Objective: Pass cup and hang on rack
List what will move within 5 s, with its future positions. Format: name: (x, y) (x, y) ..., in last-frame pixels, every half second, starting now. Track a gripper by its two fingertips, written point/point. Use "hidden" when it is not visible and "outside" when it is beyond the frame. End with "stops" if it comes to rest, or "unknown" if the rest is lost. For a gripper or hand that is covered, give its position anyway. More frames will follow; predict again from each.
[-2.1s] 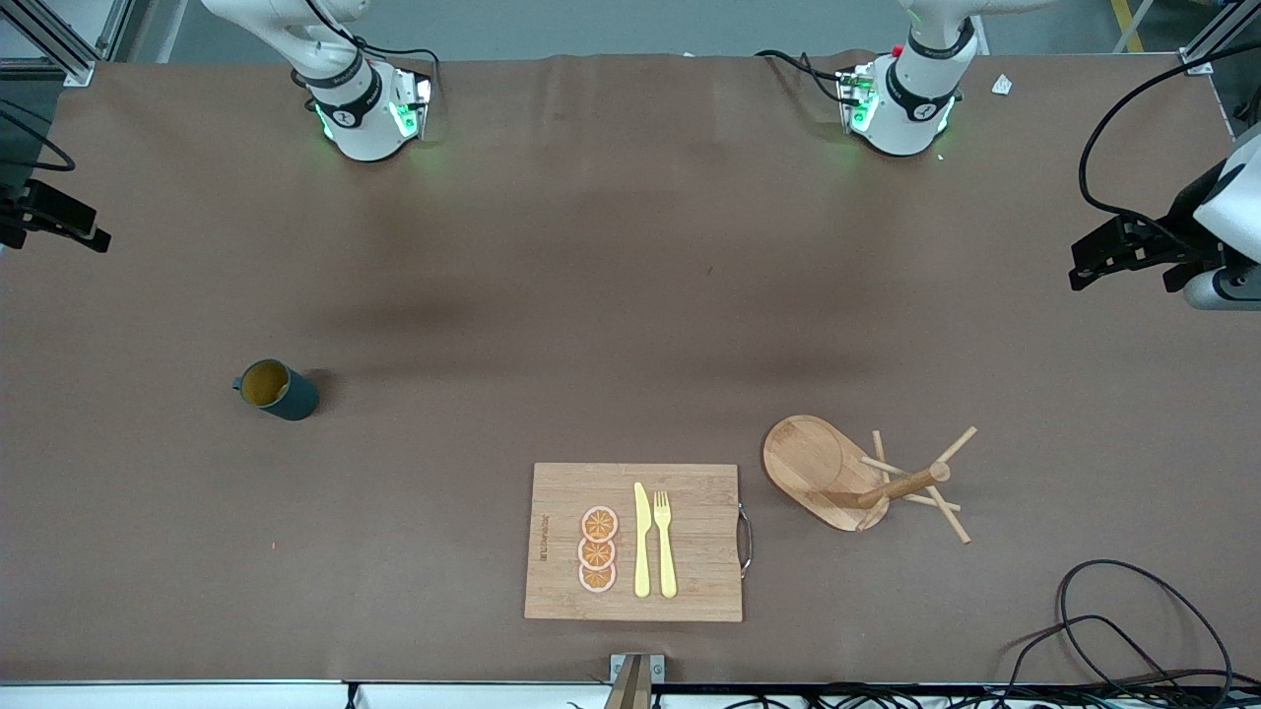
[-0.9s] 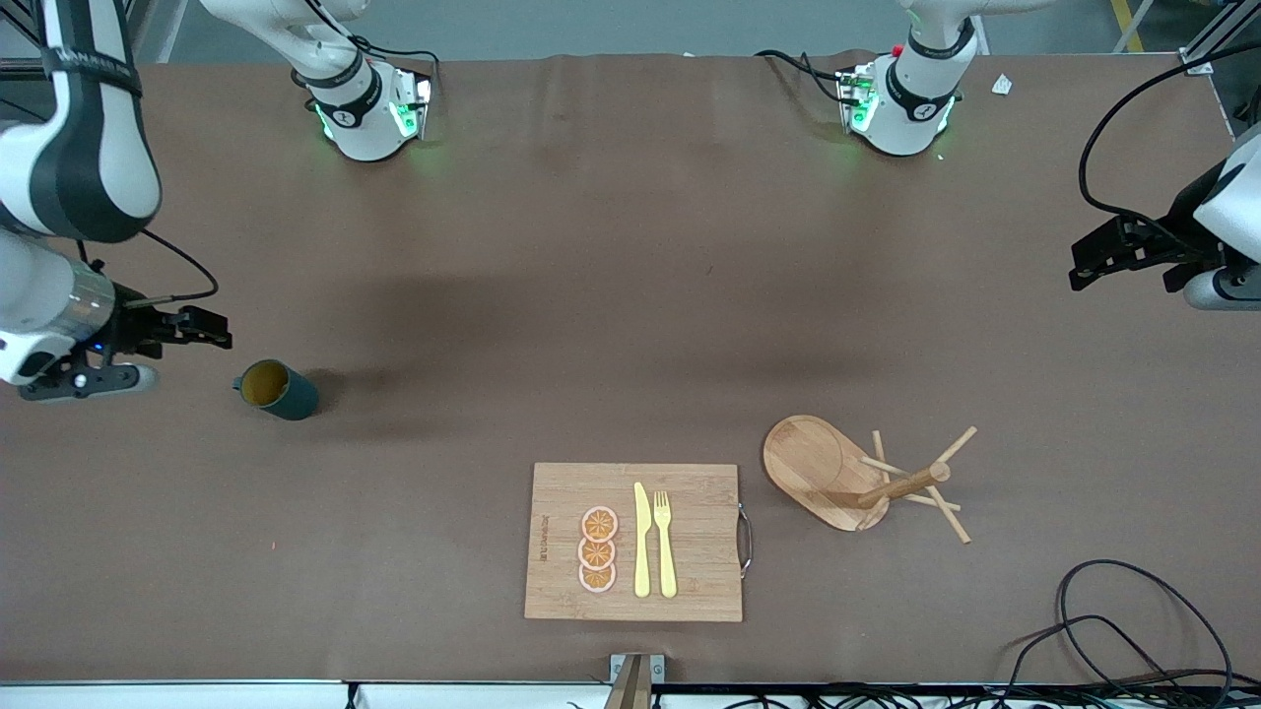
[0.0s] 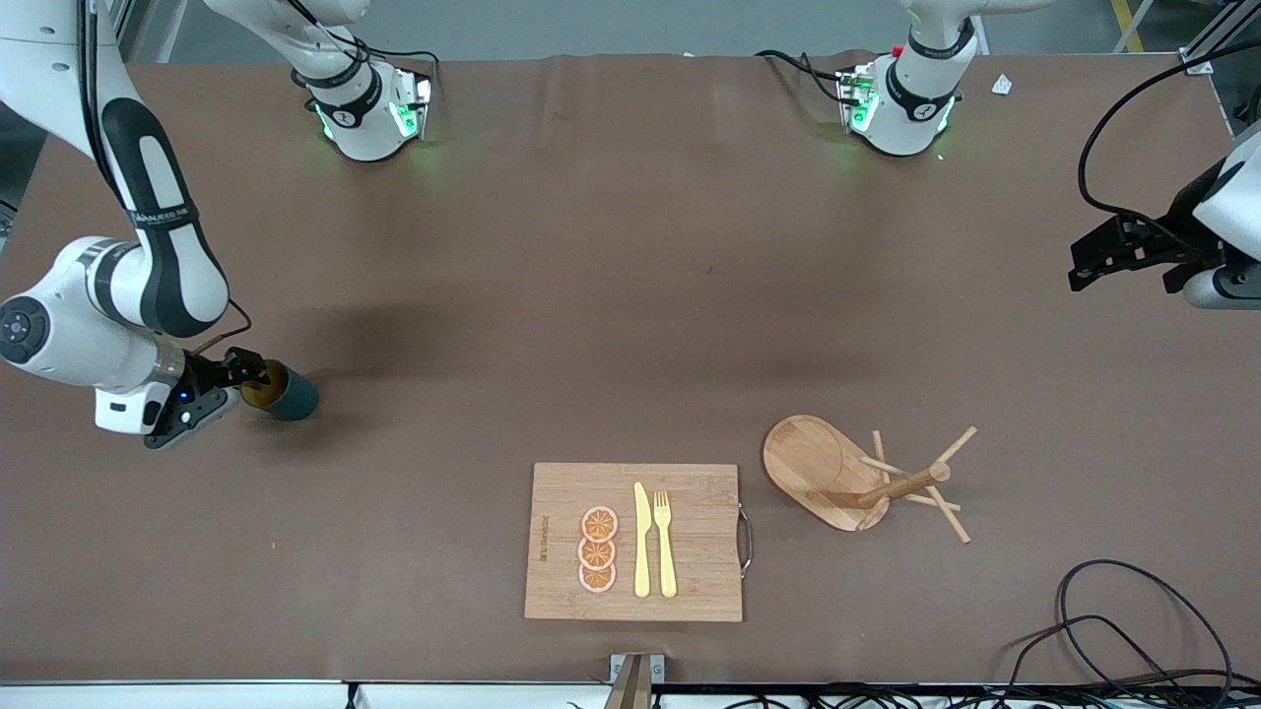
dark teal mug: (278, 390) (278, 390) (313, 373) (442, 347) (558, 328) (624, 331) (634, 334) stops
robot's left gripper: (1075, 284)/(1163, 286) (1076, 285)/(1163, 287) (1075, 286)/(1162, 288) (1076, 289)/(1164, 291) (1076, 289)/(1164, 291) (1078, 290)/(1166, 291) (1078, 291)/(1165, 292) (1079, 291)/(1168, 292) (1077, 295)/(1162, 288) (942, 283)/(1016, 258) (808, 279)/(872, 240)
robot's right gripper: (216, 411)/(262, 380) (250, 408)/(266, 392) (288, 387)/(290, 386) (413, 357)/(415, 356) (541, 322)/(543, 321) (607, 338)/(609, 338) (620, 337)/(622, 336) (607, 343)/(623, 340) (584, 338)/(637, 329) (418, 351)/(482, 350) (181, 376)/(251, 370)

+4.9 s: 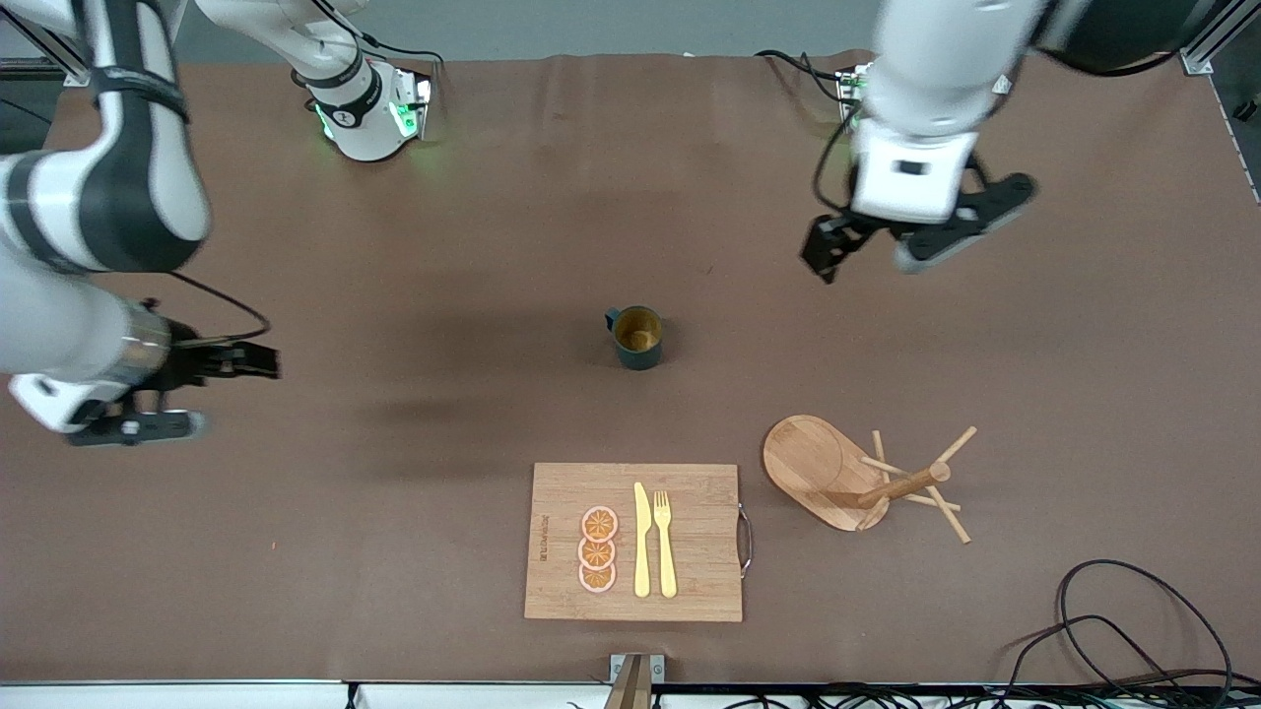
dark teal mug: (634, 337) (634, 337) (634, 337) (634, 337) (634, 337) (634, 337) (634, 337) (632, 345) (630, 347) (636, 344) (670, 354)
robot's left gripper: (826, 277)/(892, 239) (677, 289)/(729, 248) (626, 306)/(669, 269) (605, 309)/(647, 276) (599, 320)/(640, 289) (599, 337)/(640, 309) (606, 346)/(646, 319) (613, 342)/(632, 329) (608, 341)/(617, 335) (606, 331)/(615, 322) (622, 325)/(631, 314)
robot's right gripper: (204, 378)/(272, 371) (84, 359)/(156, 362) (75, 360)/(148, 364) (97, 350)/(170, 351) (66, 322)/(141, 325) (67, 286)/(142, 289) (40, 247)/(119, 251) (19, 199)/(101, 203) (26, 207)/(108, 209) stops

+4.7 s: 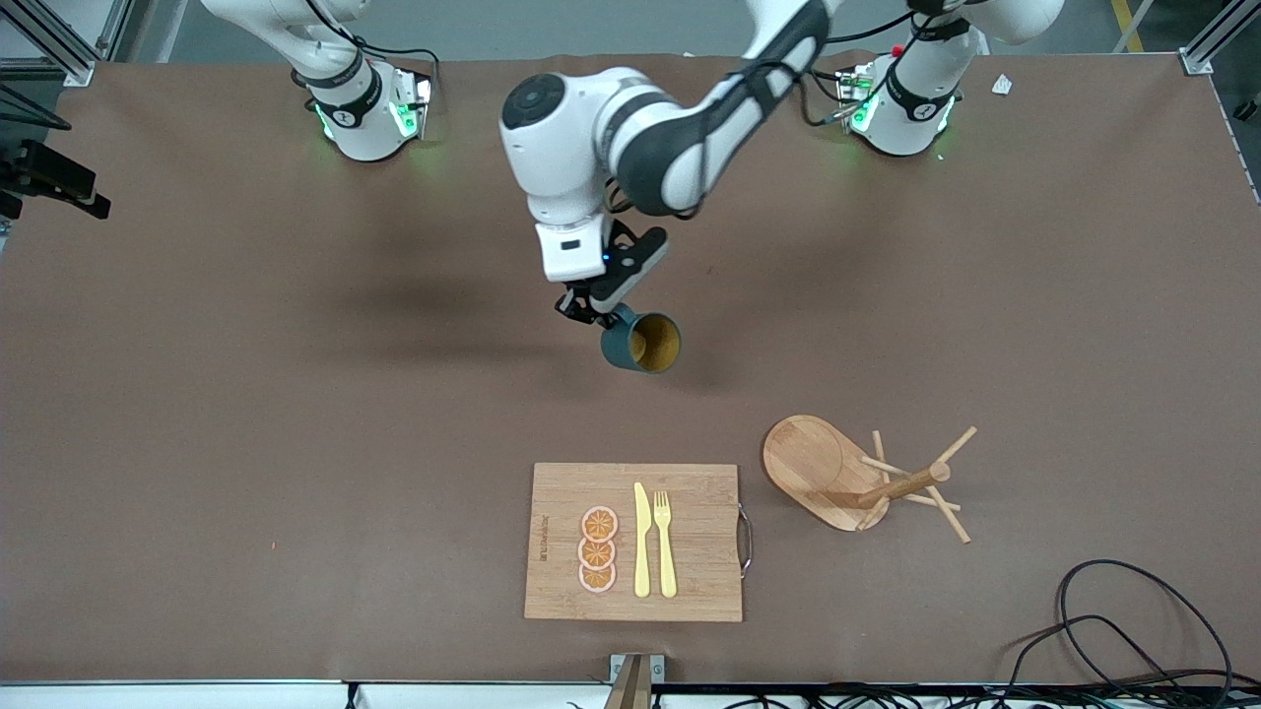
dark teal mug: (640, 341) (698, 367) (759, 396) (815, 418) (842, 433) (860, 449) (869, 467) stops
robot's left gripper: (605, 325)/(614, 315) (652, 335)/(660, 323) (740, 373)/(745, 359) (824, 395)/(826, 382) (849, 411)/(850, 399) (878, 432)/(878, 421) (877, 435)/(877, 423) (906, 455)/(904, 412) (972, 418)/(979, 364) (1010, 378)/(1056, 349) (1044, 319)/(1126, 315)

